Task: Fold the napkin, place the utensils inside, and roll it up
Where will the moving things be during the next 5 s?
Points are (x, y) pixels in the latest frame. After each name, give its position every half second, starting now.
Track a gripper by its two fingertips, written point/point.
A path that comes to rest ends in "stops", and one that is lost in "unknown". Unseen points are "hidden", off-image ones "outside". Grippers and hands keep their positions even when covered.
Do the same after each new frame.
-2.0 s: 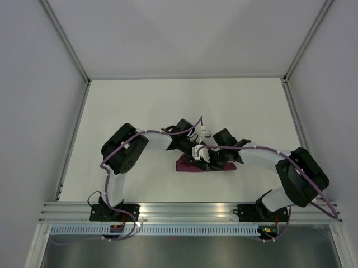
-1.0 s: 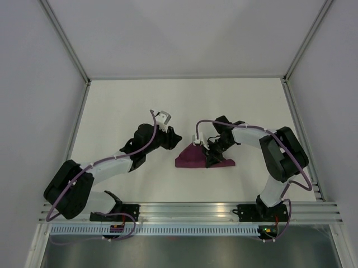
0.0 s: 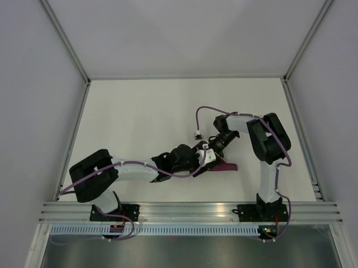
robot's left gripper: (204, 156)/(208, 167) (206, 162)/(208, 174) (211, 166)/(211, 168) (212, 167)/(213, 170) (212, 166)/(212, 169) (210, 167)/(210, 168) (209, 168)/(209, 169) (208, 169)/(209, 170) (205, 160)/(207, 163) (180, 137)/(185, 140) (191, 151)/(196, 158)
robot's right gripper: (208, 169)/(208, 168) (210, 169)/(210, 169) (212, 168)/(212, 168) (213, 167)/(214, 163) (224, 145)/(226, 138) (223, 172)/(224, 157) (214, 177)/(213, 162) (211, 170)/(210, 166) (209, 170)/(209, 167) stops

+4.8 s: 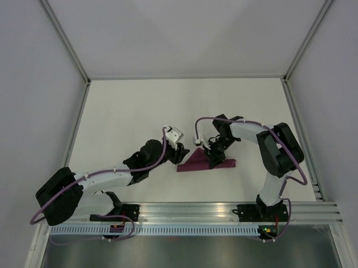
dark purple cloth napkin: (205, 162) (206, 162) (208, 163) stops
robot's left gripper: (183, 144)/(189, 149) (203, 161)/(207, 170) (207, 161)/(210, 170) (212, 166)/(212, 169) (211, 167)/(212, 169) (210, 165)/(211, 167) (210, 165)/(211, 166) (210, 165)/(211, 166) (206, 161)/(208, 164) (191, 140)/(194, 144) (182, 148)/(187, 153)
robot's right gripper: (210, 168)/(209, 166) (210, 167)/(210, 166) (212, 169)/(212, 168) (215, 170)/(215, 166) (223, 147)/(225, 140) (231, 161)/(234, 147) (218, 174)/(219, 159) (211, 170)/(211, 159) (211, 166)/(211, 162) stops

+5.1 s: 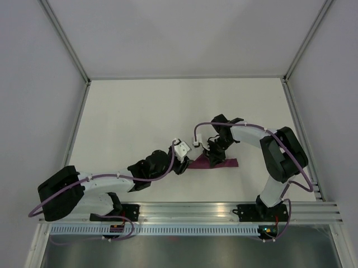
dark purple cloth napkin: (209, 163) (209, 163) (210, 163) (213, 162) (214, 162) (215, 160) (215, 160) (214, 162) (212, 163) (211, 159) (206, 156)
robot's left gripper: (188, 153)/(193, 159) (206, 161)/(209, 169) (208, 161)/(210, 166) (211, 164)/(212, 168) (212, 163)/(213, 166) (213, 161)/(214, 163) (213, 161)/(214, 162) (212, 163)/(212, 164) (209, 164)/(211, 165) (201, 151)/(204, 153) (181, 130)/(186, 132)
robot's right gripper: (211, 166)/(211, 164) (211, 165)/(211, 164) (211, 165)/(211, 164) (215, 165)/(215, 158) (220, 139)/(224, 129) (230, 150)/(235, 139) (226, 164)/(228, 150) (219, 166)/(219, 152) (215, 164)/(215, 160) (213, 160)/(213, 158) (209, 159)/(209, 157)

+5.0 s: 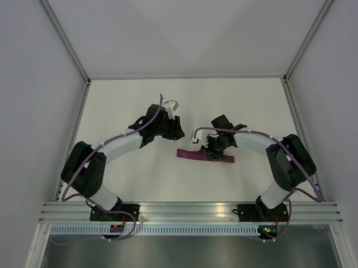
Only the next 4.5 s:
dark purple cloth napkin: (205, 156) (202, 153) (201, 153) (200, 152) (200, 150) (200, 145) (200, 139) (200, 136) stops
robot's left gripper: (178, 133)/(184, 135) (181, 152)/(187, 152) (186, 149)/(193, 147) (188, 144)/(195, 143) (190, 138)/(197, 138) (193, 135)/(199, 135) (195, 128)/(201, 128) (195, 125)/(202, 127) (198, 117)/(205, 118) (170, 116)/(180, 119)
robot's right gripper: (208, 159)/(208, 157) (203, 156)/(204, 154) (200, 155)/(201, 154) (199, 154)/(200, 152) (198, 152)/(202, 149) (205, 148)/(209, 146) (211, 140)/(214, 139) (220, 130)/(223, 130) (229, 126)/(232, 125) (249, 116)/(256, 114)

